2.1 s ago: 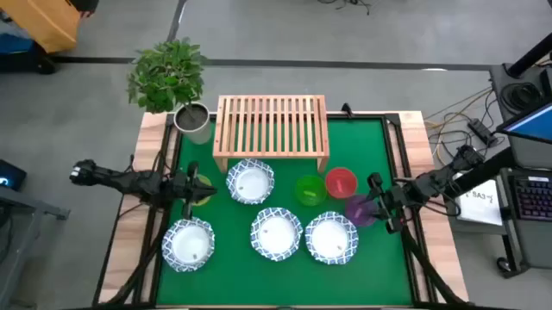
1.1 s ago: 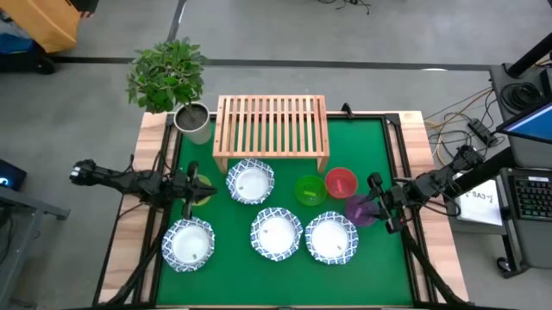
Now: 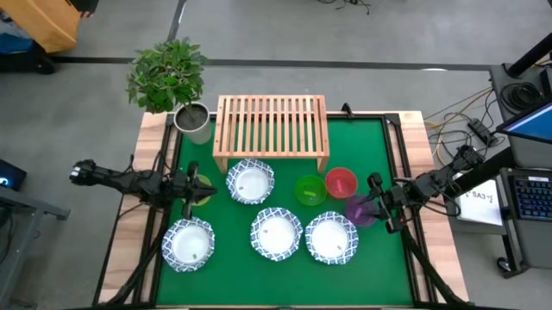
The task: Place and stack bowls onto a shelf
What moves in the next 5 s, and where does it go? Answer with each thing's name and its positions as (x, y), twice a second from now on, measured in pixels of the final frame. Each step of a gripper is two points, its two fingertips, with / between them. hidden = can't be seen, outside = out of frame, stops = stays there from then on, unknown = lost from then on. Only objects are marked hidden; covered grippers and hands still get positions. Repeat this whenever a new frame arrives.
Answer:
robot's left gripper: (218, 191)/(218, 191) (216, 188)/(216, 188) (203, 176)/(203, 176) (204, 170)/(204, 170) (212, 177)/(212, 177) (222, 183)/(222, 183) (222, 182)/(222, 182) (221, 183)/(221, 183) (221, 183)/(221, 183) (222, 184)/(222, 184) (225, 186)/(225, 186)
robot's right gripper: (357, 216)/(354, 207) (362, 207)/(359, 199) (360, 194)/(357, 186) (355, 187)/(353, 178) (334, 180)/(335, 172) (314, 195)/(315, 186) (314, 208)/(316, 200) (308, 194)/(310, 187) (305, 200)/(307, 192) (298, 203)/(299, 195) (296, 212)/(298, 200)

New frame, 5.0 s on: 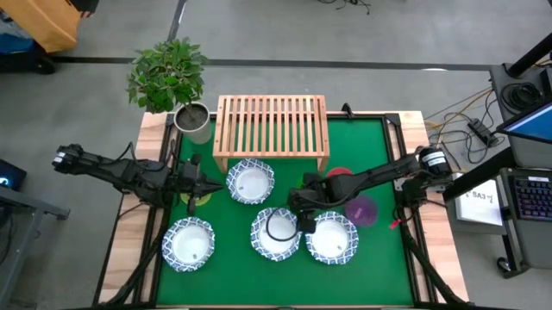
green plastic bowl: (310, 190) (310, 190) (307, 189) (297, 175) (289, 139) (303, 110) stops
robot's left gripper: (225, 186)/(225, 186) (225, 186)/(225, 186) (225, 186)/(225, 186) (225, 186)/(225, 186) (232, 189)/(232, 189) (234, 191)/(234, 191) (234, 191)/(234, 191) (234, 191)/(234, 191) (233, 196)/(233, 196) (231, 209)/(231, 209) (243, 228)/(243, 228)
robot's right gripper: (297, 211)/(298, 200) (297, 206)/(300, 196) (300, 201)/(300, 200) (289, 210)/(289, 210) (284, 169)/(284, 169) (300, 124)/(300, 124) (298, 123)/(298, 122) (303, 126)/(305, 119) (296, 176)/(296, 170) (308, 197)/(307, 192) (314, 196)/(314, 191)

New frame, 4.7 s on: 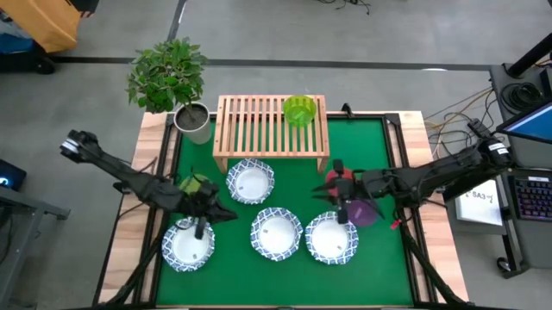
blue-patterned paper bowl: (250, 182) (250, 182) (250, 182) (250, 182) (251, 183) (251, 185) (253, 181) (247, 134) (244, 105) (248, 108) (249, 112)
robot's left gripper: (238, 217)/(238, 217) (244, 233)/(244, 233) (239, 217)/(239, 218) (244, 199)/(243, 208) (246, 200)/(245, 207) (247, 203)/(247, 204) (247, 213)/(247, 213) (243, 144)/(243, 144) (244, 125)/(244, 125) (249, 125)/(251, 130) (245, 131)/(248, 141)

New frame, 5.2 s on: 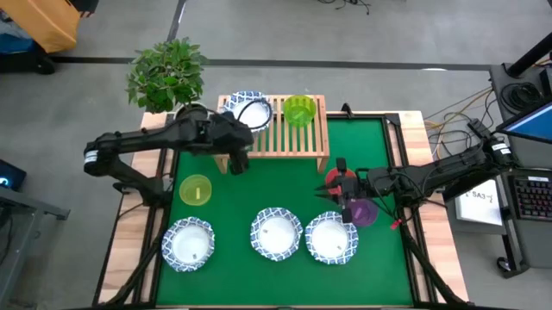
red plastic bowl: (341, 183) (341, 183) (341, 183) (341, 183) (341, 183) hidden (291, 156) (304, 97) (301, 104) stops
robot's left gripper: (246, 140)/(249, 150) (251, 196)/(251, 208) (245, 214)/(244, 226) (245, 214)/(243, 226) (246, 208)/(245, 219) (246, 207)/(246, 219) (246, 207)/(246, 219) (246, 207)/(246, 219) (246, 207)/(246, 219) (249, 210)/(249, 222) (259, 215)/(261, 223)
robot's right gripper: (314, 195)/(314, 191) (312, 211)/(311, 208) (327, 201)/(330, 198) (325, 191)/(331, 185) (328, 189)/(329, 189) (315, 204)/(315, 204) (291, 164)/(291, 164) (298, 111)/(298, 111) (294, 114)/(296, 111) (300, 129)/(304, 123) (308, 177)/(312, 169)

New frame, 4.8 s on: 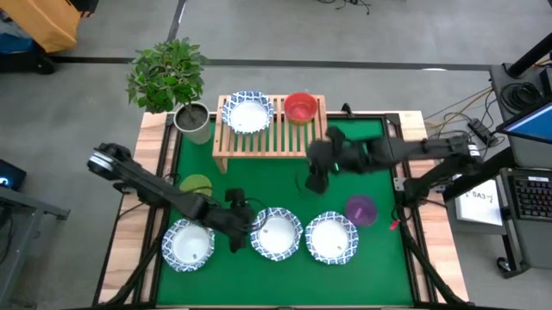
blue-patterned paper bowl: (276, 233) (271, 232) (270, 241) (270, 241) (267, 230) (248, 138) (245, 112) (242, 110) (238, 110) stops
robot's left gripper: (256, 214)/(257, 225) (261, 215)/(262, 221) (263, 216)/(266, 225) (264, 220)/(265, 222) (262, 215)/(262, 215) (226, 118)/(226, 118) (223, 103)/(223, 103) (221, 101)/(223, 101) (218, 99)/(226, 102) (213, 97)/(225, 101) (216, 98)/(231, 102)
robot's right gripper: (303, 161)/(306, 154) (314, 191)/(318, 184) (318, 195)/(322, 189) (317, 198)/(321, 192) (318, 197)/(322, 190) (323, 188)/(327, 181) stops

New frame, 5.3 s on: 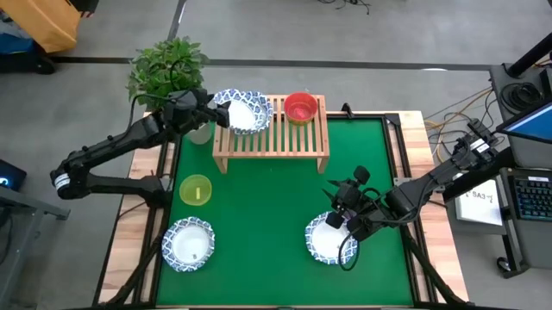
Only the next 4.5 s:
blue-patterned paper bowl: (247, 114) (248, 113) (248, 112) (250, 111) (251, 110) (255, 107) stops
blue-patterned paper bowl: (235, 110) (238, 112) (240, 111) (243, 109) (244, 109) (250, 106) stops
robot's left gripper: (215, 95)/(230, 101) (215, 105)/(226, 117) (220, 115)/(221, 116) (223, 118)/(223, 118) (228, 117)/(228, 117) (237, 117)/(237, 117) (230, 125)/(230, 125) (224, 144)/(224, 144) (215, 144)/(215, 144) (213, 143)/(213, 143)
robot's right gripper: (323, 189)/(327, 182) (323, 189)/(327, 182) (323, 189)/(327, 182) (323, 189)/(327, 182) (323, 189)/(327, 182) (323, 188)/(327, 181) (306, 179)/(309, 172) (267, 135)/(268, 127) (248, 125)/(251, 114) (245, 121)/(246, 117)

